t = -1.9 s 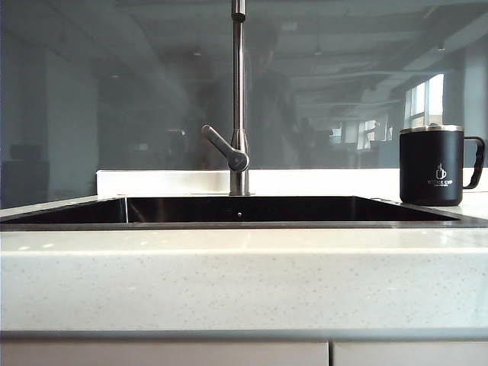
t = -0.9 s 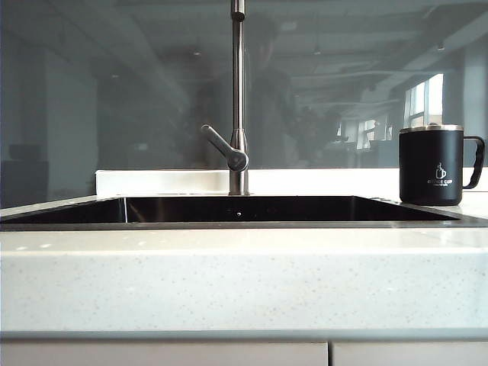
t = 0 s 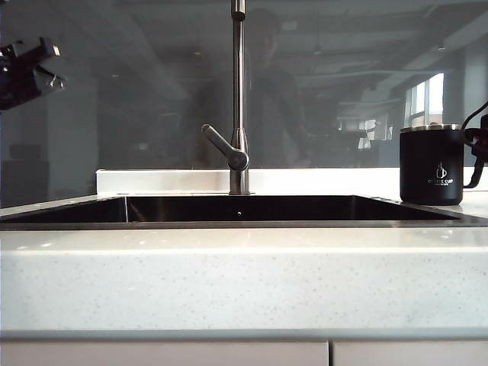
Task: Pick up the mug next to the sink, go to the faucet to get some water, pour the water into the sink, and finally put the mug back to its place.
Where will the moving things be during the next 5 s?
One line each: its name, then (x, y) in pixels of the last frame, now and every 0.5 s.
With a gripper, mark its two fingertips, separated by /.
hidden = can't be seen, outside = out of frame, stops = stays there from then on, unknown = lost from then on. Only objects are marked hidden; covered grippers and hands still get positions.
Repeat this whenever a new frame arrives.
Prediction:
black coffee mug: (436, 165) (440, 165) (441, 157) (384, 117) (276, 55) (261, 52) (253, 50) (252, 42) stops
robot's left gripper: (62, 81)/(65, 80) (66, 84)/(69, 83) (67, 91)/(70, 90) (92, 117)/(95, 116) (154, 132)/(177, 119) (198, 133)/(218, 120) (202, 129)/(223, 116) (210, 127)/(231, 114) (219, 131)/(234, 115) (224, 132)/(233, 116) (215, 130)/(227, 118)
robot's right gripper: (480, 151)/outside (472, 163)/outside (484, 162)/(486, 162) (435, 116)/(438, 117) (311, 69)/(313, 69) (286, 61)/(288, 62) (285, 60)/(287, 61) (283, 51)/(286, 52) stops

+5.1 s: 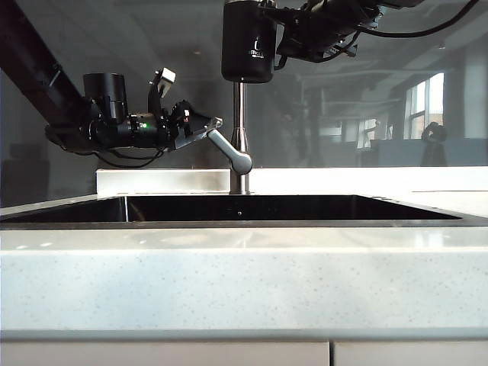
black coffee mug: (252, 40) (252, 42) (252, 43) (252, 45) (252, 47) (254, 51) (280, 92) (305, 91) (315, 85) (315, 71) (318, 68)
robot's left gripper: (209, 131)/(223, 121) (207, 142)/(222, 134) (206, 143)/(222, 134) (205, 142)/(222, 134) (200, 141)/(219, 134) (192, 134)/(214, 128) (183, 125)/(206, 119) stops
robot's right gripper: (283, 51)/(285, 52) (283, 52)/(285, 53) (283, 54)/(285, 55) (283, 55)/(285, 56) (283, 56)/(285, 57) (283, 58)/(285, 59) (303, 76)/(305, 75) (307, 64)/(308, 62) (302, 49)/(302, 46) (300, 37)/(299, 34) (318, 27)/(320, 25)

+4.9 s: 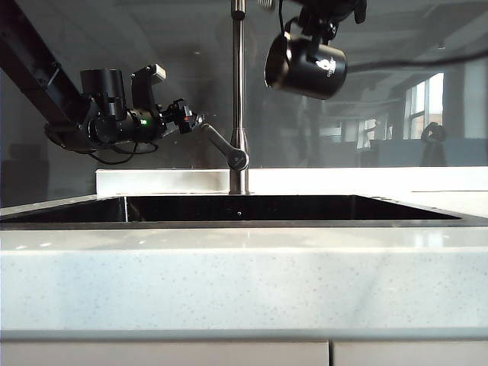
black coffee mug: (307, 65) (373, 83) (433, 120) (438, 137) (438, 153) (438, 160) (438, 162) (441, 165) stops
robot's right gripper: (307, 33)/(308, 31) (390, 69)/(393, 69) (486, 114)/outside (483, 130)/(486, 130) (480, 148)/(483, 148) (480, 156)/(483, 156) (479, 159)/(484, 159) (476, 169)/outside (479, 159)/outside outside outside

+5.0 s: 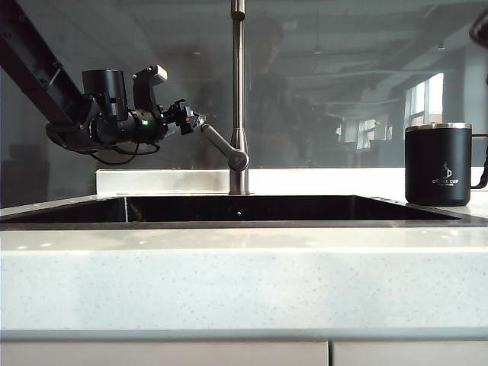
robot's left gripper: (183, 123)/(206, 116) (183, 130)/(206, 123) (184, 139)/(207, 131) (184, 141)/(207, 134) (184, 142)/(207, 134) (184, 142)/(207, 134) (184, 142)/(207, 134) (184, 142)/(207, 134) (184, 142)/(207, 134) (176, 143)/(201, 134) (116, 84)/(146, 78)

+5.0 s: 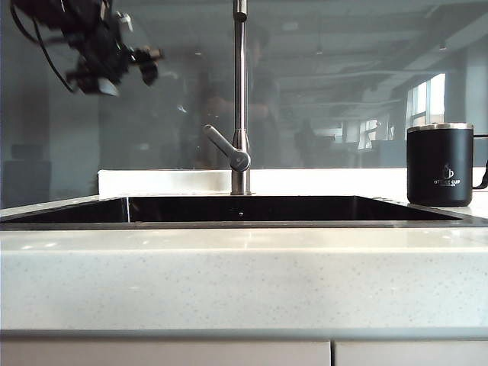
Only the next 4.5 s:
robot's left gripper: (120, 93)/(155, 86) outside outside outside outside outside outside stops

